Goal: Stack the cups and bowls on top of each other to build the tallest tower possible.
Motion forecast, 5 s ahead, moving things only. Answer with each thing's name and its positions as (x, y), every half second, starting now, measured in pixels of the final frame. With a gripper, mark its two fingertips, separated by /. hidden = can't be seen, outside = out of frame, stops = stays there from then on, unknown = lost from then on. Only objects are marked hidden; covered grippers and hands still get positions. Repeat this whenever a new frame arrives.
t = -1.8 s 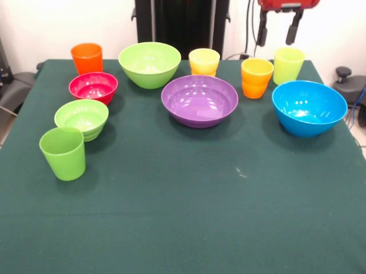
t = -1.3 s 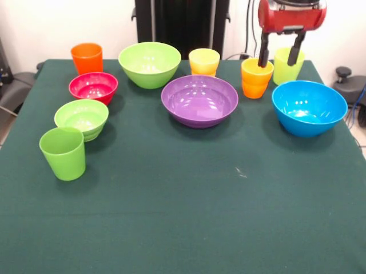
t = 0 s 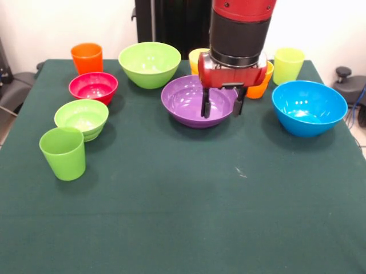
gripper: (234, 116)/(211, 117) (234, 117)/(211, 119) (244, 118)/(222, 121) (252, 119)/(229, 123) (240, 94)/(216, 97) (206, 48)/(180, 50) (186, 18)/(160, 20) (199, 35)/(174, 37) (212, 49)/(189, 52) (231, 65)/(211, 69) (245, 69)/(226, 74)

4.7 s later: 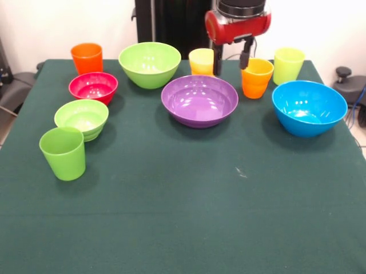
gripper: (243, 68)/(224, 74) (240, 68)/(220, 73) (214, 63)/(193, 67) (201, 58)/(179, 61) (206, 59)/(184, 64) (202, 61)/(183, 68) (204, 69)/(187, 78) (208, 74)/(189, 83) (214, 90)/(193, 99) (212, 97)/(190, 106) (199, 101)/(177, 109)

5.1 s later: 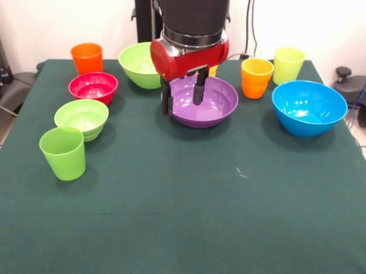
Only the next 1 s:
gripper: (197, 103)/(175, 111) (198, 115)/(177, 123) (198, 140)/(176, 147)

